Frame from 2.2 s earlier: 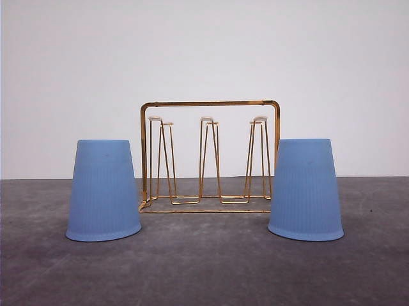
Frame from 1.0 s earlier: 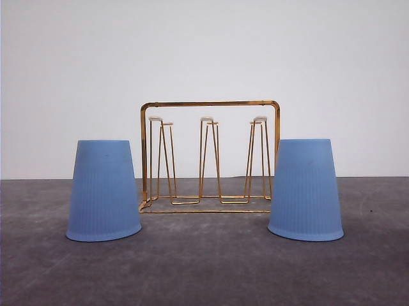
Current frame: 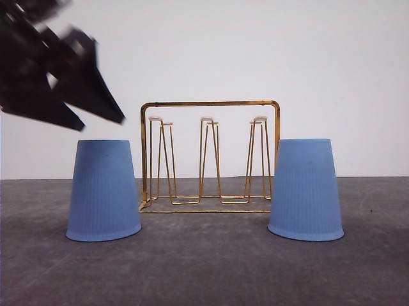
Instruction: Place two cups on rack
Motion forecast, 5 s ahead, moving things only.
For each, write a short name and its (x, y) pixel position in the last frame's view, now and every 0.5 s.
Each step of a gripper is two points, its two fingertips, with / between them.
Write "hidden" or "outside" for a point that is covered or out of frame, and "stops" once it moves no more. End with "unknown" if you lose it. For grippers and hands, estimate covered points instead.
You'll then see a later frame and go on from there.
blue ribbed cup: (104, 191) (103, 187) (110, 145) (130, 46) (142, 91) (154, 140) (154, 150) stops
blue ribbed cup: (305, 190) (305, 190) (305, 190) (305, 190) (305, 190) (305, 190) (305, 190) (305, 190) (305, 190) (311, 189) (308, 150)
robot's left gripper: (96, 128)/(124, 122) (112, 183)/(133, 181) (117, 139)/(128, 136) (139, 47)/(150, 42) (159, 116)/(170, 113) (158, 151)/(183, 145) (146, 120)/(171, 112) (109, 93)/(130, 83) (10, 157)/(38, 144) (5, 154)/(34, 140) (5, 154)/(34, 140)
robot's right gripper: outside outside outside outside outside outside outside (388, 46)/outside (319, 105)/(348, 119) (275, 171)/(299, 178) (289, 132)/(308, 140)

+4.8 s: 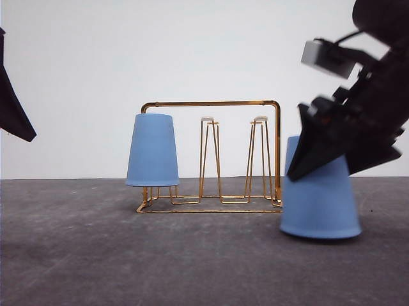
blue ribbed cup: (318, 188) (293, 92) (272, 96) (263, 142) (262, 150) stops
robot's left gripper: (5, 154)/(34, 140) (5, 153)/(34, 140) (7, 152)/(35, 139) (7, 152)/(35, 139) (7, 152)/(35, 139) (7, 152)/(35, 139) (7, 152)/(35, 139) (32, 137)/(32, 137) (22, 127)/(22, 127) outside outside
robot's right gripper: (289, 175)/(307, 179) (269, 56)/(287, 64) (249, 85)/(265, 90) (235, 144)/(263, 150) (245, 103)/(275, 115) (285, 82)/(319, 100) (328, 159)/(365, 176) (346, 171)/(348, 171) (329, 142)/(331, 142) (321, 124)/(323, 125) (319, 119)/(321, 119)

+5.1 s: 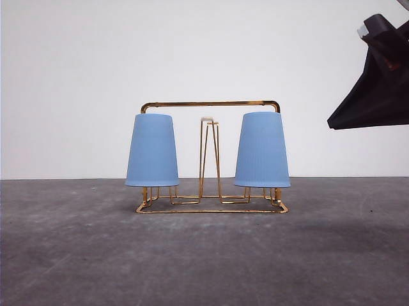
robot's right gripper: (319, 118)/(321, 119) (338, 113)/(340, 114) outside outside stops

